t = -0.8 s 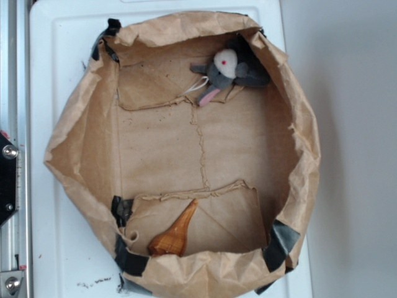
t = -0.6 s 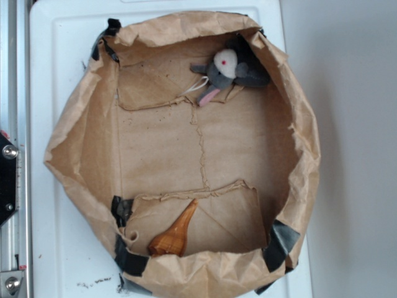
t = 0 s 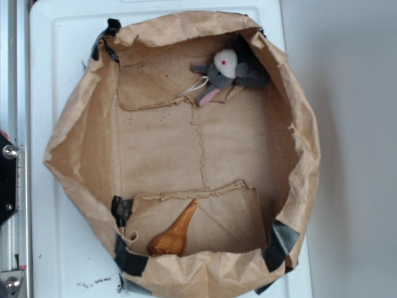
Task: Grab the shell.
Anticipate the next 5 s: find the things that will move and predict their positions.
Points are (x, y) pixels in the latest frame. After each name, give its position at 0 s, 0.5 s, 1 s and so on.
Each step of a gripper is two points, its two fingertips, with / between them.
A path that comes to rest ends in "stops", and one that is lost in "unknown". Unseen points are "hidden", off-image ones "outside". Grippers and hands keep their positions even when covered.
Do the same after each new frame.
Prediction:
black robot gripper: outside (28, 167)/(59, 222) (88, 149)/(123, 196) (123, 152)/(162, 192) (143, 170)/(184, 201) (130, 181)/(171, 212) (133, 191)/(173, 221) (157, 200)/(195, 228) (152, 214)/(187, 240) (141, 225)/(176, 249) (143, 232)/(179, 251)

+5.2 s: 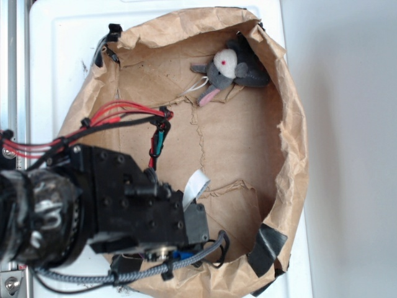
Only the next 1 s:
black robot gripper: (150, 235)/(187, 250) (157, 237)/(185, 248) (155, 227)/(182, 237)

